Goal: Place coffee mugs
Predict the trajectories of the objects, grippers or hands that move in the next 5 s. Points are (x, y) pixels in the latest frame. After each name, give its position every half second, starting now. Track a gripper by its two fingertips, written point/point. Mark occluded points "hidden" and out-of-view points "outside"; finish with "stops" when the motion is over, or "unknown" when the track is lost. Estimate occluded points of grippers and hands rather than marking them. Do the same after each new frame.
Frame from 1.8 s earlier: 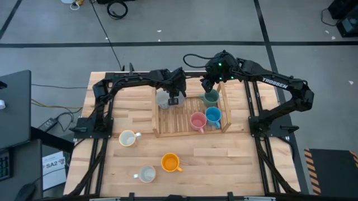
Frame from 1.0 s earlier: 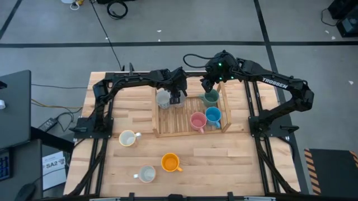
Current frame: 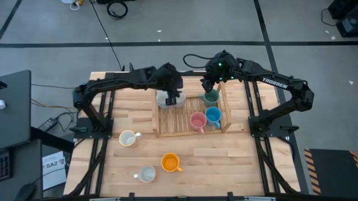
cream patterned mug: (129, 138) (129, 138) (129, 138) (129, 138) (129, 138) (129, 138) (129, 138) (129, 138) (130, 139) (136, 142) (146, 146)
robot's left gripper: (182, 84)/(182, 91) (170, 92)/(171, 99) (151, 110)/(152, 117) (140, 117)/(141, 124) (128, 123)/(129, 130) (126, 128)/(127, 134) (126, 129)/(127, 135) (127, 131)/(127, 133) (129, 133)/(130, 134) (134, 136)/(134, 137) (144, 138)/(144, 139)

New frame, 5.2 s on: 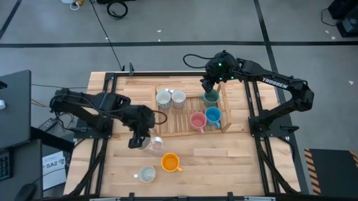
cream patterned mug: (151, 143) (168, 127) (180, 121) (181, 119) (181, 119) (181, 120) (181, 123) (183, 122) stops
robot's left gripper: (151, 135)/(151, 137) (168, 117)/(168, 118) (181, 110)/(180, 112) (186, 111)/(185, 112) (186, 112)/(185, 113) (185, 114)/(184, 115) (185, 118)/(184, 119) (188, 117)/(187, 118) (191, 117)/(189, 118) stops
robot's right gripper: (200, 81)/(203, 77) (200, 81)/(203, 77) (201, 80)/(204, 77) (207, 79)/(210, 75) stops

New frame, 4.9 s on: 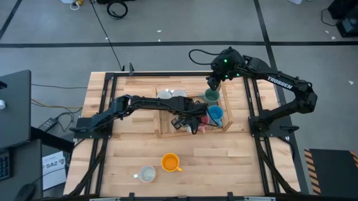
robot's left gripper: (193, 116)/(188, 120) (193, 114)/(188, 118) (193, 113)/(188, 117) (193, 110)/(189, 115) (189, 112)/(185, 119) (184, 128)/(182, 135) (180, 142)/(178, 150) (178, 146)/(176, 153) (178, 147)/(176, 155) (178, 152)/(176, 159) (178, 156)/(176, 162)

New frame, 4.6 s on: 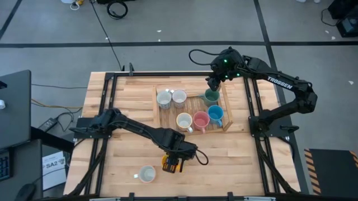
yellow mug: (171, 162) (173, 164) (174, 165) (175, 165) (176, 159) (179, 145) (181, 126) (181, 123) stops
robot's left gripper: (179, 153)/(177, 161) (179, 156)/(177, 162) (178, 157)/(177, 159) (178, 158)/(178, 159) (178, 152)/(178, 153) (181, 135)/(181, 135) (180, 115)/(180, 115) (179, 110)/(179, 111) stops
robot's right gripper: (205, 80)/(208, 76) (205, 80)/(208, 76) (205, 80)/(208, 76) (205, 80)/(208, 76) (205, 79)/(208, 75) (203, 83)/(205, 78) (205, 89)/(205, 83) (205, 94)/(203, 89) (207, 95)/(205, 91) (208, 92)/(208, 91) (211, 93)/(211, 92)

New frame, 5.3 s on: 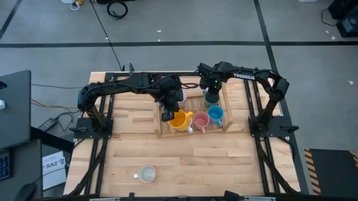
yellow mug: (181, 121) (181, 121) (181, 121) (181, 120) (185, 113) (193, 95) (194, 78) (193, 76) (194, 83) (194, 89) (195, 95)
robot's left gripper: (178, 110)/(178, 111) (178, 110)/(178, 111) (178, 110)/(178, 111) (178, 110)/(178, 111) (183, 105)/(183, 106) (188, 88)/(188, 89) (186, 71)/(186, 72) (185, 69)/(185, 70) (188, 78)/(188, 79) (188, 83)/(188, 84) (189, 90)/(190, 91)
robot's right gripper: (212, 94)/(212, 92) (211, 94)/(212, 92) (210, 95)/(211, 91) (212, 89)/(213, 85) (218, 81)/(219, 77) (220, 80)/(221, 76) (219, 80)/(221, 75) (217, 78)/(219, 73) stops

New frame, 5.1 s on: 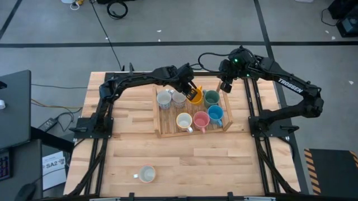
robot's left gripper: (190, 90)/(191, 91) (190, 91)/(191, 91) (190, 92)/(191, 93) (190, 92)/(191, 93) (190, 92)/(191, 93) (192, 90)/(194, 92) (192, 89)/(196, 92) (192, 92)/(195, 95) (191, 92)/(193, 95) (194, 84)/(196, 87) (187, 100)/(188, 104)

